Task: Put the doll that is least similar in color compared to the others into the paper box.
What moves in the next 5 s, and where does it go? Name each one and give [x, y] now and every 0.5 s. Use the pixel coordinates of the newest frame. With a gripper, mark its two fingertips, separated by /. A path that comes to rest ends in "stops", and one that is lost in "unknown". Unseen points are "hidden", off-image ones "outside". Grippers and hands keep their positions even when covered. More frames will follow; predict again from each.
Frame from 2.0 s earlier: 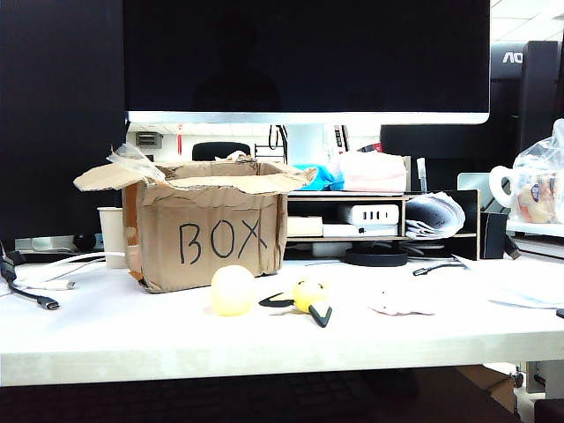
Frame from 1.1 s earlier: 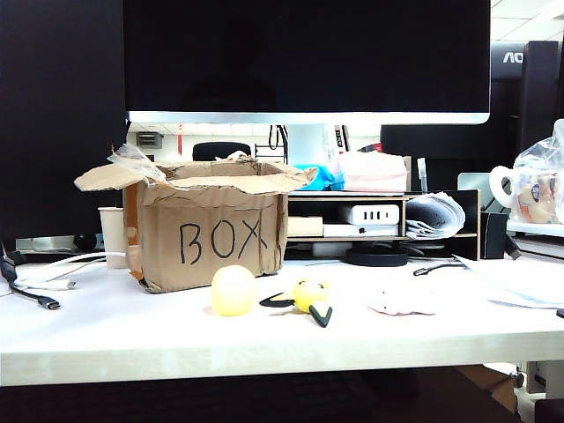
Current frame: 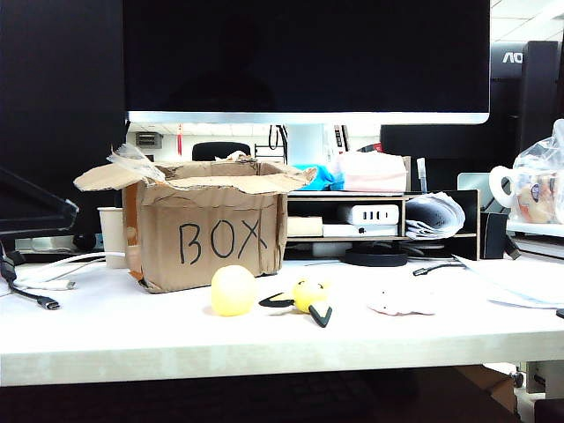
robot's right gripper: outside outside outside outside outside [465, 130]/[465, 130] [439, 241]/[439, 241] [398, 238]/[412, 238] [391, 252]/[427, 254] [379, 284]/[416, 282] [379, 305]/[415, 300]

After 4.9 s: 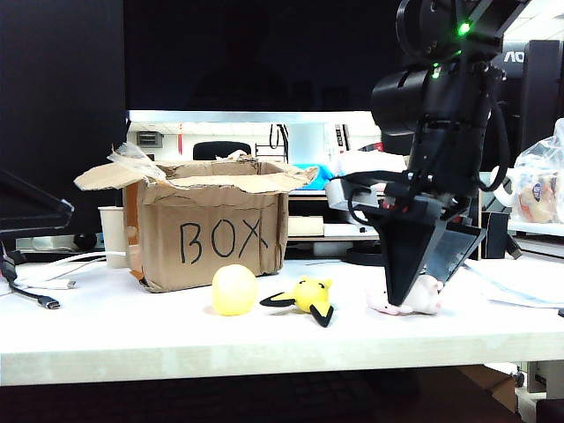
pale pink plush doll: [405, 296] [405, 296] [406, 295] [407, 286] [386, 193] [334, 109] [251, 65] [199, 95] [200, 138] [204, 152] hidden
robot's right gripper: [379, 302]/[415, 298] [389, 304]/[413, 298] [395, 301]/[409, 297] [397, 299]/[411, 295] [377, 201]/[391, 202] [339, 83]/[351, 88] [246, 41]/[258, 51] [177, 90]/[191, 98] [182, 128]/[196, 135] [186, 145]/[201, 152] [180, 148]/[210, 163]

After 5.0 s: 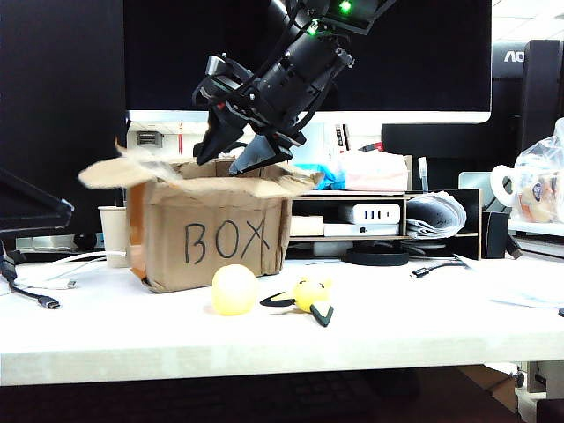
robot's left gripper: [104, 216]/[104, 216] [104, 216]/[104, 216] [90, 219]/[90, 219] outside outside outside stops
robot's right gripper: [179, 148]/[210, 163] [192, 154]/[194, 155] [206, 128]/[207, 128] [192, 103]/[192, 103] [167, 91]/[168, 91] [190, 59]/[190, 60] [262, 26]/[262, 26] [457, 4]/[458, 4] outside outside outside

